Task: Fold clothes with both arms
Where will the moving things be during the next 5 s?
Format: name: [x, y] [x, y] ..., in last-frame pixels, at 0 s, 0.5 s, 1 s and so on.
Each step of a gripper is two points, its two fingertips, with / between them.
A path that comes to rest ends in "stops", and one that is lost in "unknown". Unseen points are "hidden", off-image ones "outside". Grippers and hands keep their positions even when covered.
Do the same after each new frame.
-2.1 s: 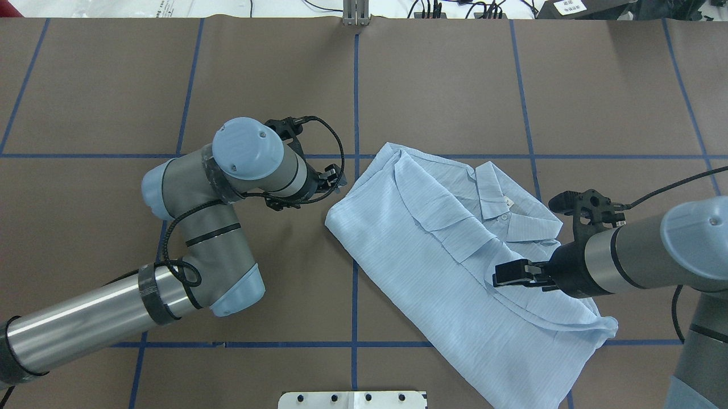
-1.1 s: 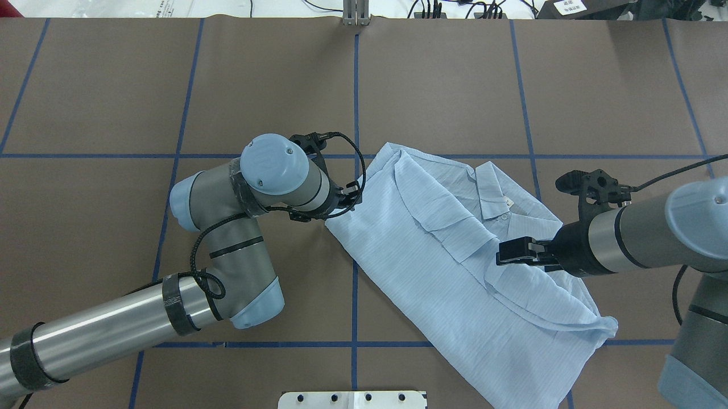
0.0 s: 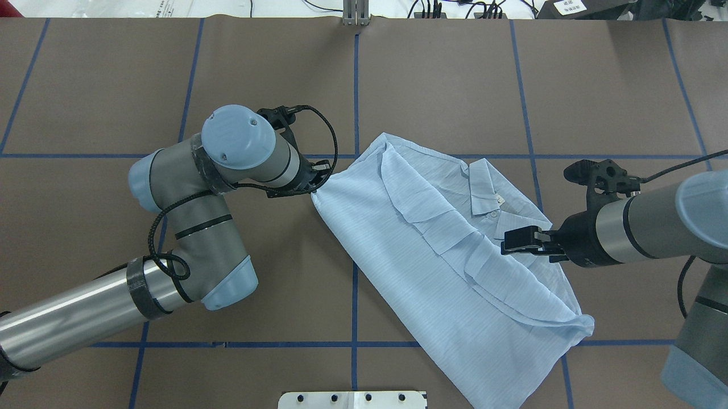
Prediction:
light blue shirt: [455, 262] [420, 236] [401, 216] [384, 197] [377, 187] stops
robot's left gripper: [312, 186]/[312, 186] [306, 126]/[307, 126] [299, 82]/[299, 81] [307, 63]/[307, 63] [304, 59]/[304, 59] [295, 54]/[306, 52] [271, 37]/[308, 32] [233, 65]/[274, 60] [217, 100]/[263, 94] [214, 112]/[260, 106] [211, 119]/[257, 114]
robot's right gripper: [503, 249]/[547, 256] [509, 233]/[553, 242] [508, 224]/[553, 233] [505, 220]/[548, 230] [489, 214]/[532, 223] [479, 216]/[523, 224] [468, 224]/[512, 230] [419, 231]/[466, 230] [396, 252]/[439, 241] [381, 267]/[422, 252] [376, 264]/[406, 252]

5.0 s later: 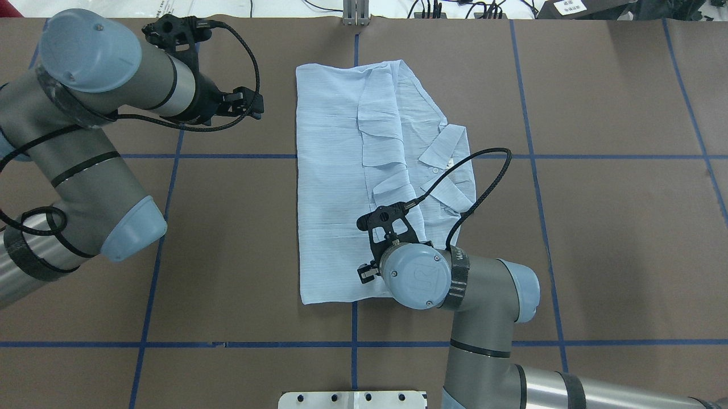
robot's left gripper: [211, 119]/[257, 113] [213, 124]/[258, 118] [216, 129]/[260, 125] [217, 130]/[262, 125] [226, 136]/[270, 129] [237, 140]/[282, 132] [238, 142]/[283, 135] [237, 145]/[281, 137] [237, 146]/[280, 139] [240, 146]/[283, 139] [249, 143]/[293, 135]
robot's right gripper: [375, 264]/[406, 252] [382, 259]/[400, 252] [387, 257]/[402, 251] [395, 254]/[395, 253] [412, 240]/[412, 240] [491, 239]/[491, 239] [467, 219]/[495, 213] [413, 180]/[455, 173] [404, 161]/[443, 152] [419, 152]/[456, 140] [474, 130]/[511, 116]

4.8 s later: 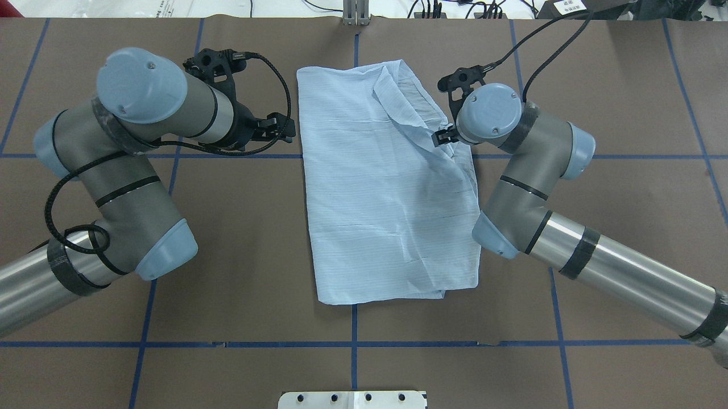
robot's left gripper: [246, 144]/[289, 137] [253, 141]/[296, 134] [265, 162]/[309, 153] [304, 257]/[346, 240] [308, 304]/[346, 289] [314, 308]/[344, 297] [326, 303]/[336, 299] [328, 291]/[328, 291] [321, 290]/[321, 290] stops
robot's right gripper: [450, 137]/[488, 124] [495, 113]/[531, 99] [480, 114]/[517, 102] [488, 137]/[529, 129] [487, 168]/[531, 165] [487, 175]/[531, 174] [488, 177]/[533, 176] [477, 186]/[522, 189] [441, 226]/[485, 237] [425, 267]/[467, 285] [421, 288]/[462, 307]

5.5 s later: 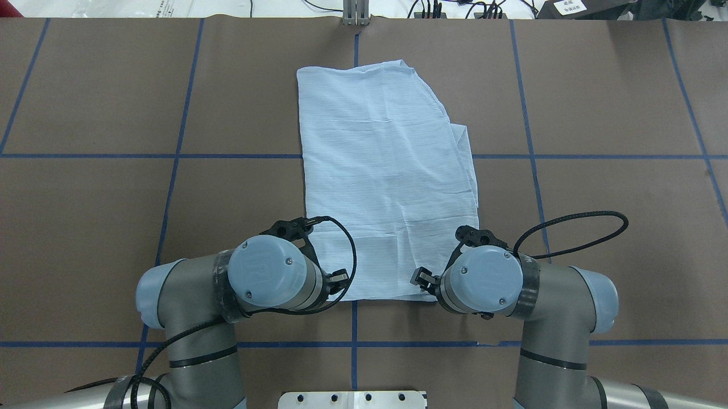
light blue shirt: [386, 186] [386, 186] [386, 186] [386, 186] [386, 186] [386, 186] [382, 196] [372, 220] [368, 221] [364, 223] [361, 216]
robot's left gripper: [323, 293]/[323, 293] [324, 294]/[324, 293] [323, 294]/[323, 294] [323, 294]/[323, 294] [322, 294]/[322, 294] [323, 294]/[323, 294] [322, 296]/[322, 296] [313, 353]/[313, 353] [299, 383]/[299, 383] [285, 315]/[285, 315] [266, 218]/[267, 218]
robot's right gripper: [426, 287]/[466, 306] [424, 278]/[464, 298] [419, 279]/[459, 298] [419, 280]/[457, 298] [428, 284]/[446, 293] [431, 280]/[431, 281] [428, 278]/[428, 278] [430, 316]/[431, 316] [424, 343]/[424, 343] [406, 267]/[407, 267] [392, 194]/[392, 194]

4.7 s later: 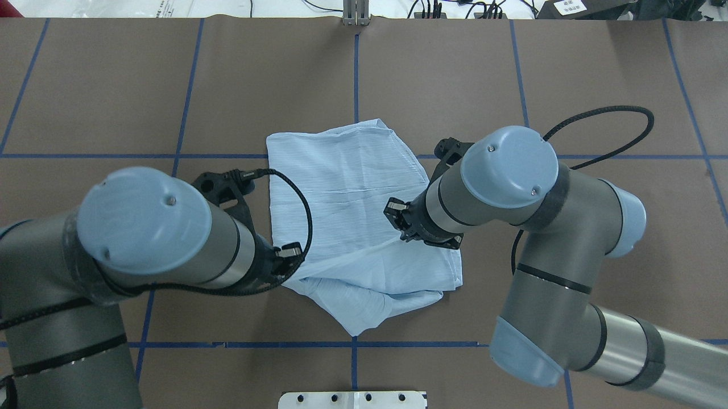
light blue shirt: [363, 224] [359, 211] [356, 198] [353, 190] [350, 185] [346, 180] stops
robot's left gripper: [277, 276]/[277, 276] [264, 196]/[265, 195] [264, 157]/[265, 157] [269, 142]/[269, 142] [268, 135]/[268, 135] [266, 127]/[267, 127] [269, 119]/[269, 119] [259, 117]/[274, 110] [240, 111]/[277, 94] [204, 111]/[244, 96] [192, 115]/[233, 100]
robot's right gripper: [404, 237]/[404, 238] [384, 175]/[384, 175] [385, 147]/[385, 147] [378, 135]/[378, 135] [378, 134]/[378, 135] [379, 131]/[380, 131] [379, 121]/[379, 121] [374, 112]/[385, 118] [349, 109]/[386, 125] [319, 147]/[359, 160] [306, 193]/[346, 196]

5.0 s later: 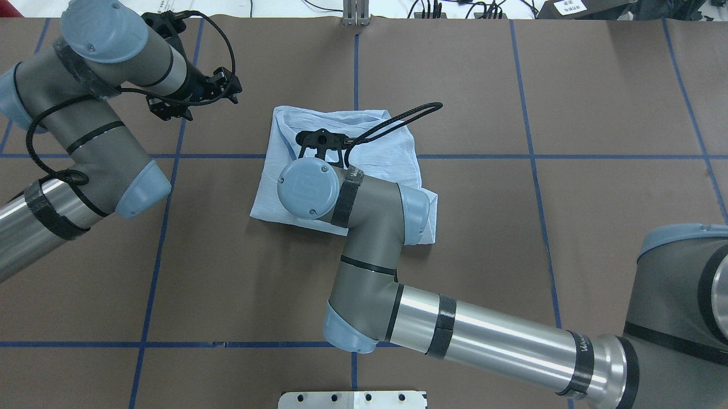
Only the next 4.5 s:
robot's right gripper: [306, 192]/[346, 195] [316, 199]/[336, 197] [315, 204]/[334, 200] [311, 210]/[332, 204] [306, 211]/[328, 204] [306, 211]/[329, 204] [313, 209]/[323, 206] [321, 196]/[321, 196] [350, 143]/[350, 143] [388, 113]/[388, 113]

